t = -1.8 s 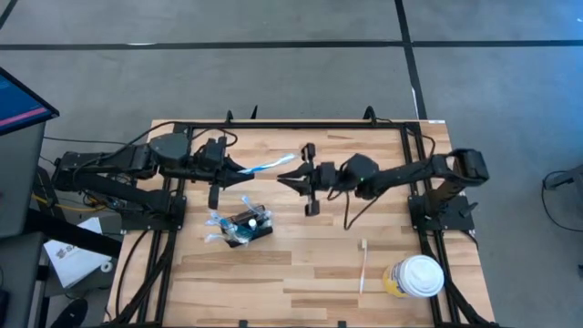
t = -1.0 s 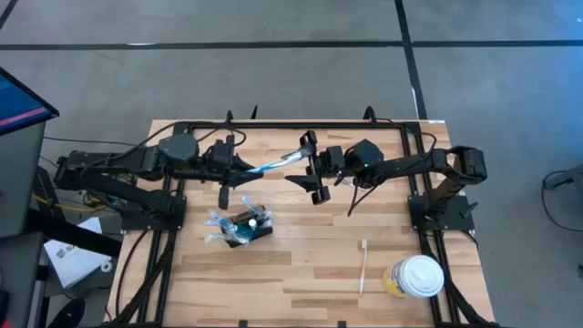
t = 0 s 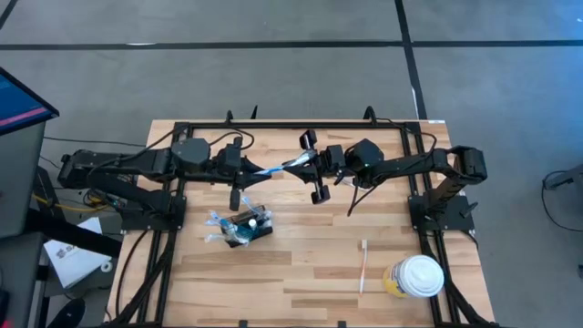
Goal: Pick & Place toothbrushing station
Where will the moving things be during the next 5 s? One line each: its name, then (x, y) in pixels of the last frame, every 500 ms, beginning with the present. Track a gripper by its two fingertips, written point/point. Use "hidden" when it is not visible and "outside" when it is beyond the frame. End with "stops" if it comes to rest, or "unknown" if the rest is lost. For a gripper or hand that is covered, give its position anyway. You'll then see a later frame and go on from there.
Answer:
blue wrapped toothbrush: (283, 166) (280, 168) (270, 175) (269, 185) (268, 196) (267, 202) (263, 208) (259, 215) (259, 218) stops
robot's left gripper: (271, 172)/(272, 174) (263, 172)/(263, 176) (255, 176)/(255, 180) (253, 183)/(253, 187) stops
robot's right gripper: (283, 167)/(283, 167) (281, 165)/(281, 164) (275, 170)/(275, 170) (271, 176)/(271, 176) (268, 190)/(268, 190) (269, 200)/(268, 200) (263, 206)/(263, 206) (257, 214)/(257, 214) stops

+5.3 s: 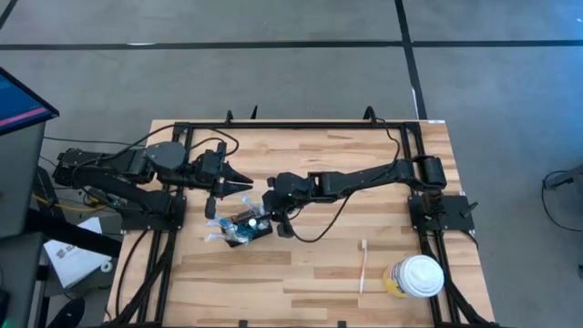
robot's right gripper: (259, 219)/(259, 215) (260, 221)/(259, 214) (269, 211)/(267, 201) (311, 201)/(311, 193) (337, 197)/(338, 189) (349, 192)/(351, 185) (356, 189)/(358, 183) (357, 187)/(359, 181) (357, 190)/(360, 184) stops

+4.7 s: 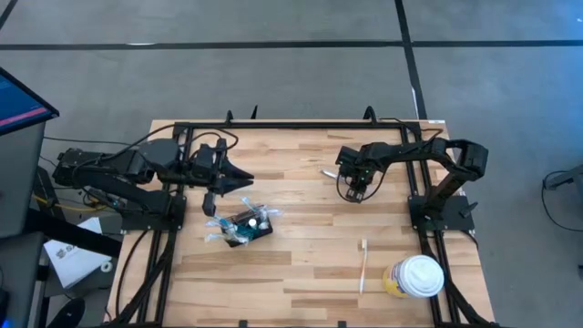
purple wrapped toothbrush: (347, 181) (344, 179) (341, 177) (334, 177) (318, 183) (300, 192) (292, 192) (293, 191) (294, 189) (295, 186) (296, 184)
robot's left gripper: (254, 177)/(254, 181) (254, 176)/(254, 180) (264, 175)/(264, 178) (271, 169)/(271, 172) (276, 173)/(276, 175) (282, 184)/(282, 186) (279, 189)/(279, 192) (278, 191)/(278, 195) (275, 197)/(275, 200) stops
robot's right gripper: (356, 188)/(357, 185) (356, 186)/(357, 186) (358, 184)/(358, 184) (350, 175)/(350, 175) (339, 182)/(339, 182) (320, 185)/(320, 185) (313, 185)/(313, 185) (312, 185)/(312, 185) (311, 179)/(311, 179) (309, 175)/(309, 175) (308, 177)/(308, 176)

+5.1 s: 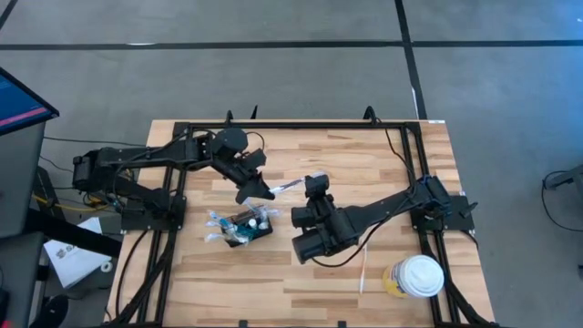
purple wrapped toothbrush: (296, 183) (284, 162) (272, 149) (259, 148) (247, 146) (238, 143) (234, 140) (238, 143) (245, 149) (247, 152) (248, 154)
robot's left gripper: (274, 197)/(274, 197) (270, 178)/(270, 178) (253, 165)/(253, 165) (244, 169)/(244, 170) (234, 167)/(234, 168) (231, 164)/(231, 165) (226, 162)/(226, 163) (228, 161)/(228, 162) (239, 170)/(239, 171) stops
robot's right gripper: (307, 179)/(307, 176) (309, 194)/(311, 183) (316, 180)/(324, 170) (289, 195)/(292, 189) (244, 200)/(245, 193) (236, 180)/(237, 173) (245, 161)/(245, 154) (247, 149)/(247, 141) (248, 150)/(247, 135) (249, 151)/(248, 142) (249, 150)/(249, 149)

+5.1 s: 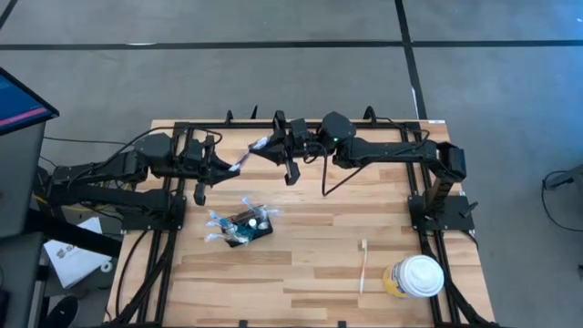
purple wrapped toothbrush: (248, 154) (248, 163) (249, 171) (250, 184) (251, 197) (253, 208) (254, 212) (256, 216) stops
robot's left gripper: (240, 169)/(240, 171) (234, 170)/(233, 174) (230, 174)/(230, 178) stops
robot's right gripper: (249, 150)/(249, 149) (249, 154)/(249, 154) (248, 164)/(248, 164) (251, 178)/(251, 178) (252, 193)/(252, 192) (251, 200)/(251, 199) (251, 203)/(251, 202) (251, 206)/(251, 205) (254, 208)/(253, 206) (258, 211)/(256, 206) (268, 205)/(266, 196)

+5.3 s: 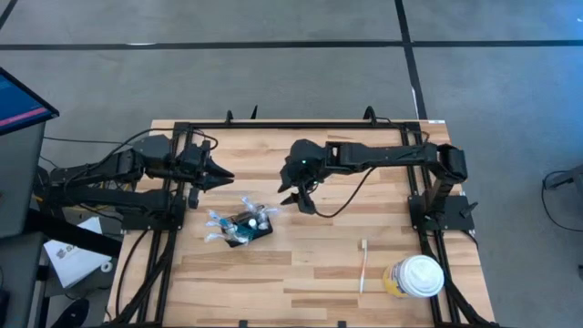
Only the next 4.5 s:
robot's left gripper: (234, 176)/(234, 180) (237, 177)/(236, 181) (237, 177)/(236, 181) (237, 168)/(236, 173) (248, 172)/(247, 176) (254, 174)/(254, 179) stops
robot's right gripper: (280, 203)/(278, 193) (322, 212)/(321, 203) (340, 223)/(342, 216) (346, 233)/(351, 227) (353, 253)/(359, 248) (363, 249)/(370, 245) (360, 254)/(367, 251) (360, 258)/(368, 255) (360, 259)/(366, 257) (366, 259)/(369, 258)

